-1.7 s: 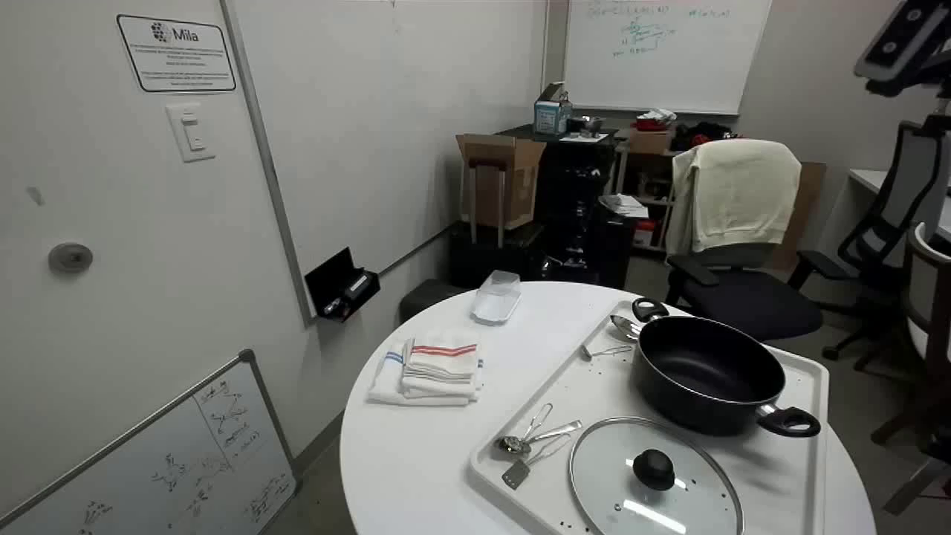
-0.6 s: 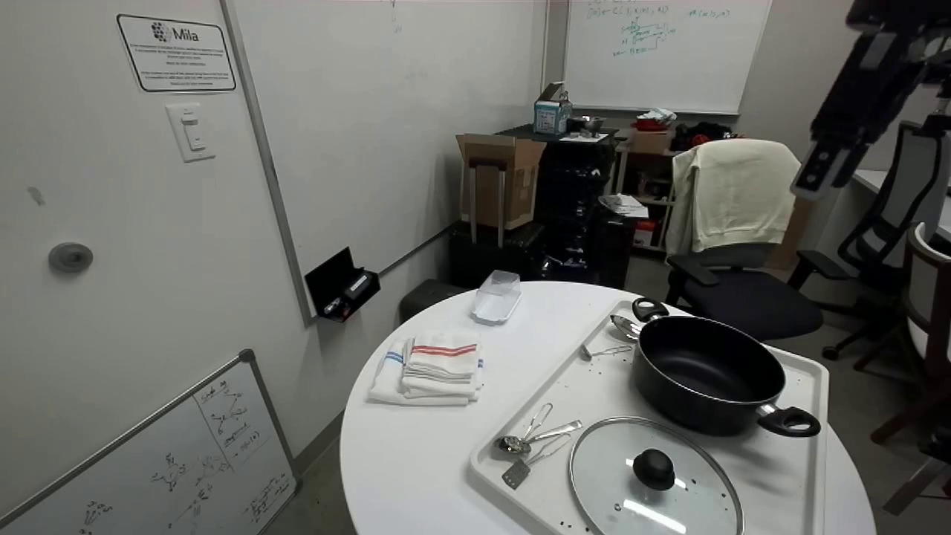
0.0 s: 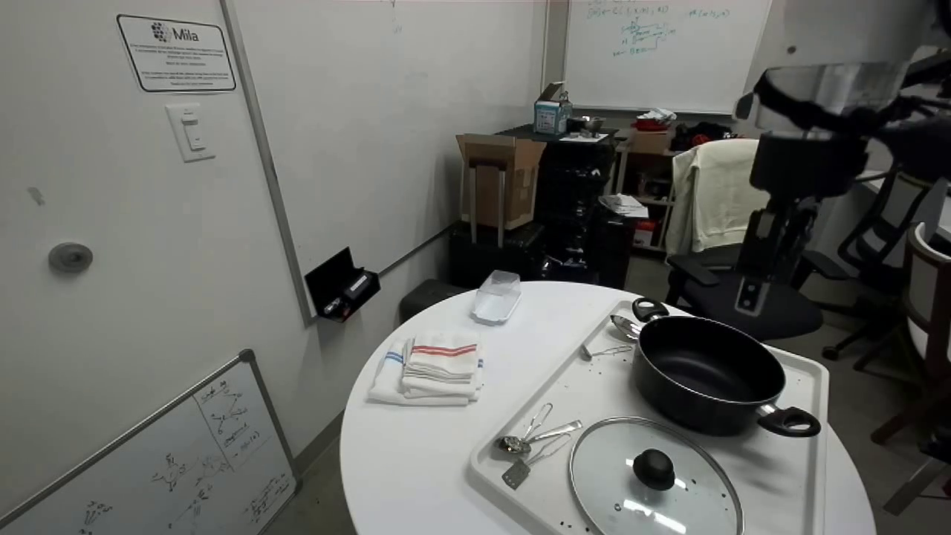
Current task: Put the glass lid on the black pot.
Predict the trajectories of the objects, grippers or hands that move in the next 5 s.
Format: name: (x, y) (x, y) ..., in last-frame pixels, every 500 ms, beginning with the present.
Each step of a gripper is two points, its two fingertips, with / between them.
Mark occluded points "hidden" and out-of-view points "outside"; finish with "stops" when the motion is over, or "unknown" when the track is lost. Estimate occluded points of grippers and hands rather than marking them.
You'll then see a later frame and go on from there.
glass lid with black knob: (655, 480) (655, 480) (655, 480) (655, 480) (655, 480) (655, 480) (655, 483) (656, 481) (666, 471) (673, 454) (687, 431)
gripper: (773, 282)/(744, 309) (744, 341)/(720, 376) (721, 387)/(697, 424) (693, 419)/(669, 458) (667, 441)/(643, 482) (657, 446)/(633, 487) (654, 457)/(640, 481) (654, 455)/(641, 476) (663, 440)/(650, 461) (669, 414)/(656, 434) (685, 397)/(671, 416)

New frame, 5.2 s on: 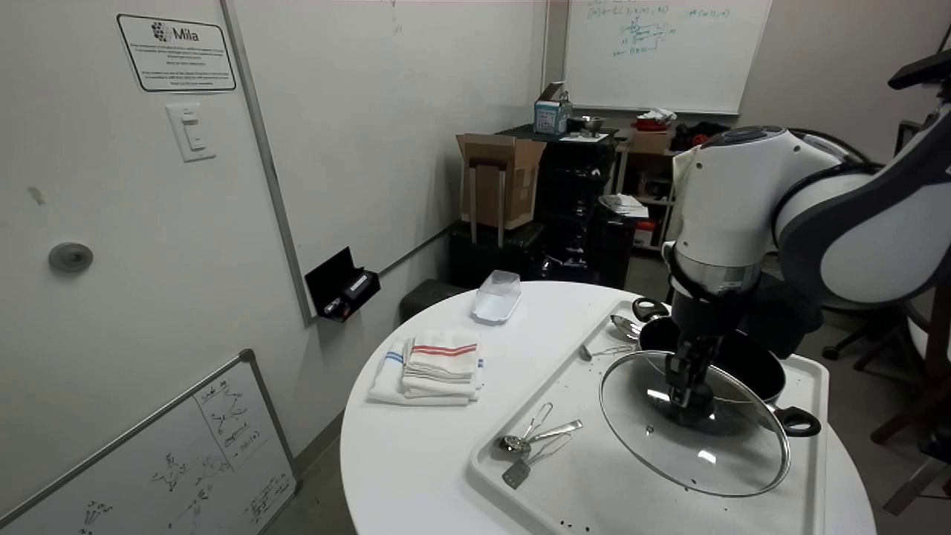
glass lid with black knob: (694, 421) (711, 372) (725, 353) (734, 338) (729, 341) (721, 346) (716, 349) stops
gripper: (692, 383)/(678, 401) (714, 340)/(696, 351) (737, 321)/(715, 327) (742, 314)/(719, 319) (737, 319)/(715, 323) (729, 324)/(706, 328) (723, 327)/(701, 331) stops

